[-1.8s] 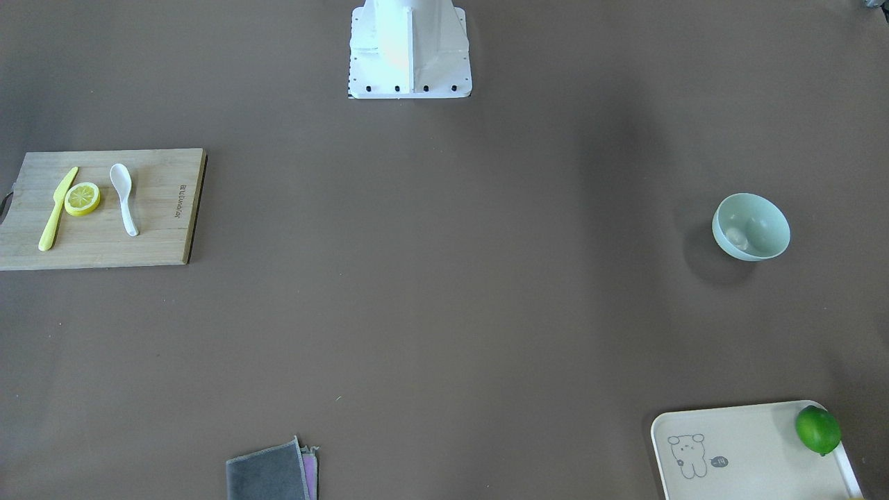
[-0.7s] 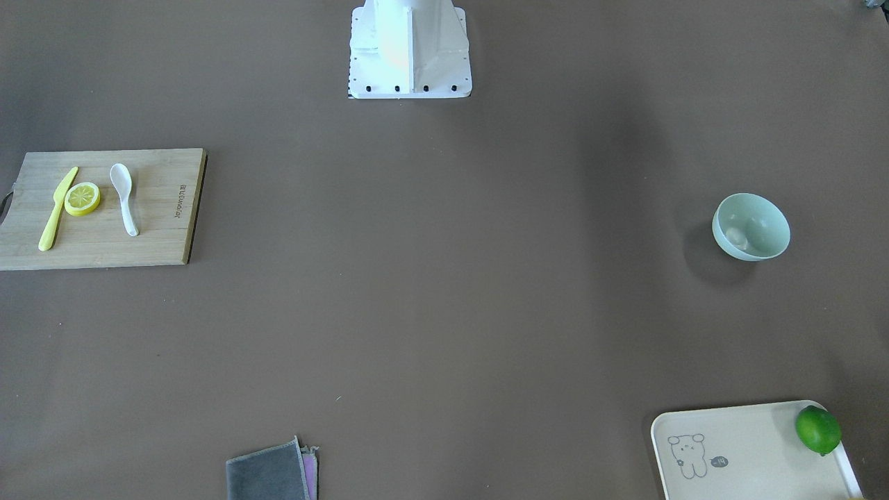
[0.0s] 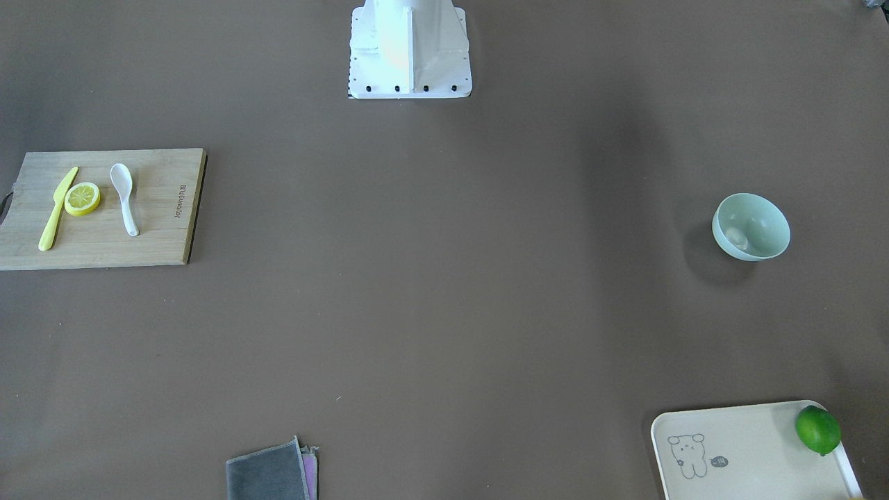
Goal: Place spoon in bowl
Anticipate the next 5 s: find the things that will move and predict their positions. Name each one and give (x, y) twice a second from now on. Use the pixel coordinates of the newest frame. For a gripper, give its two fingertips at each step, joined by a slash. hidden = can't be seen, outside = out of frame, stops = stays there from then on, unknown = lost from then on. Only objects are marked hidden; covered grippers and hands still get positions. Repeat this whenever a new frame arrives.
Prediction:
pale green bowl: (751, 226) (751, 226) (751, 226) (751, 226) (751, 226) (751, 226) (751, 226) (751, 226) (749, 225) (724, 226) (678, 231)
robot's left gripper: outside outside outside outside outside/(865, 222) (852, 240)/(811, 230) (819, 238)/(780, 228) (803, 235)/(766, 226) (785, 234)/(765, 228) (763, 228)/(762, 228) (722, 231)/(720, 230)
robot's right gripper: outside outside outside outside outside outside outside outside (7, 238)/outside (26, 233)/outside (44, 232)/outside

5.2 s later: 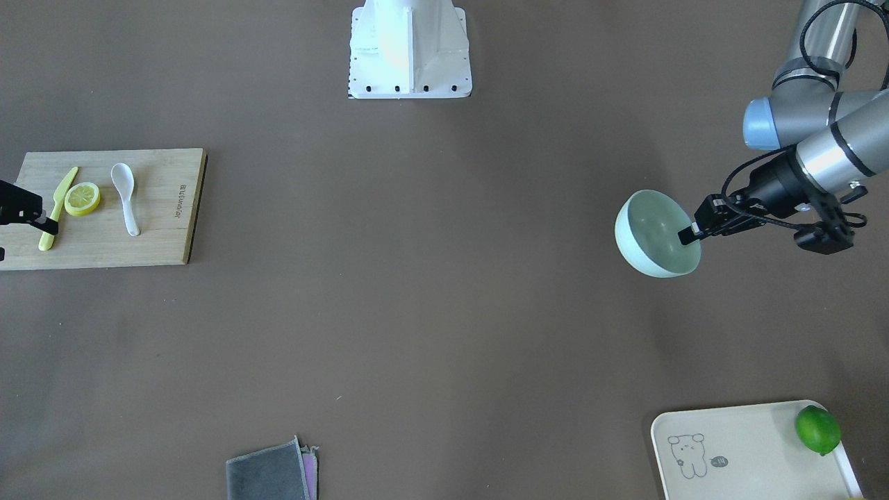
pale green bowl: (657, 233) (568, 241) (479, 248) (412, 255) stops
robot's left gripper: (684, 239)/(682, 239) (565, 260)/(563, 260) (479, 255)/(477, 255) (447, 253)/(445, 253) (457, 246)/(425, 244) (487, 252)/(436, 248) (513, 262)/(462, 257) (569, 266)/(516, 258) (598, 276)/(544, 268) (603, 282)/(549, 275) (602, 281)/(548, 275)
robot's right gripper: (55, 231)/(5, 256) (82, 233)/(32, 262) (110, 232)/(60, 262) (126, 224)/(78, 255) (140, 221)/(92, 251) (145, 216)/(97, 241) (131, 192)/(83, 213) (146, 193)/(97, 211) (158, 194)/(111, 211) (158, 200)/(118, 214) (144, 207)/(135, 211)

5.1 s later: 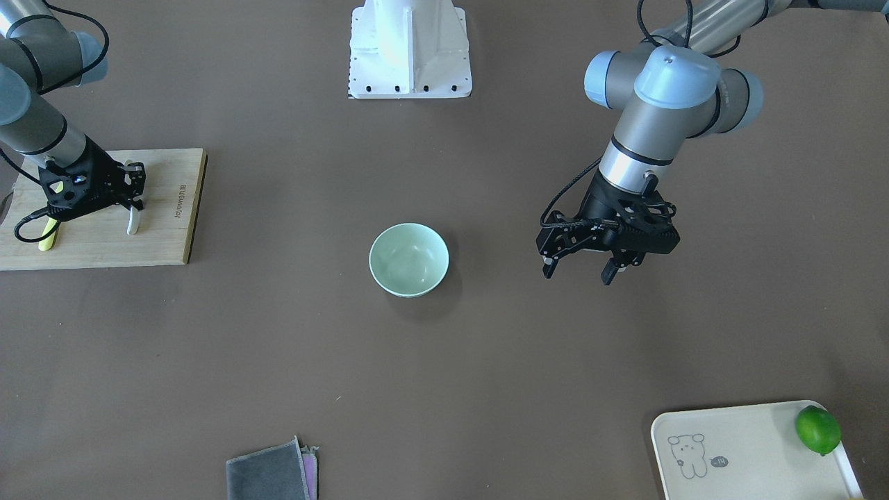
white spoon: (133, 197) (137, 193) (200, 209) (270, 227) (338, 249) (387, 268) (396, 272) (406, 275) (413, 278) stops
robot's left gripper: (602, 281)/(548, 275) (606, 282)/(553, 275) (667, 294)/(610, 287) (787, 298)/(724, 291) outside/(830, 279) outside/(836, 282) outside/(835, 288) outside/(834, 296) outside/(835, 296) outside/(859, 268) outside
robot's right gripper: (143, 208)/(136, 210) (146, 204)/(142, 205) (187, 208)/(183, 210) (268, 221)/(264, 222) (348, 262)/(344, 263) (393, 272)/(389, 273) (402, 274)/(398, 276) (426, 267)/(397, 274) (417, 256)/(359, 268) (275, 219)/(208, 228) (68, 198)/outside

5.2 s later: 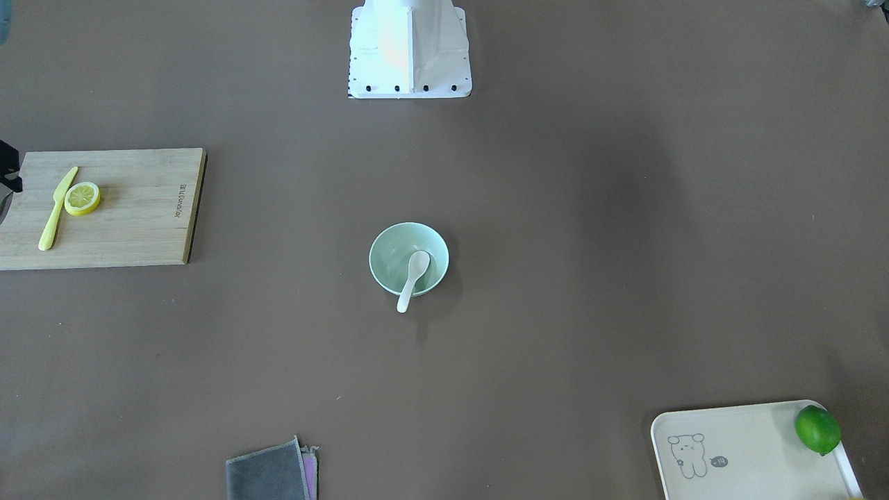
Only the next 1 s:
robot's right gripper: (14, 186)/outside outside outside

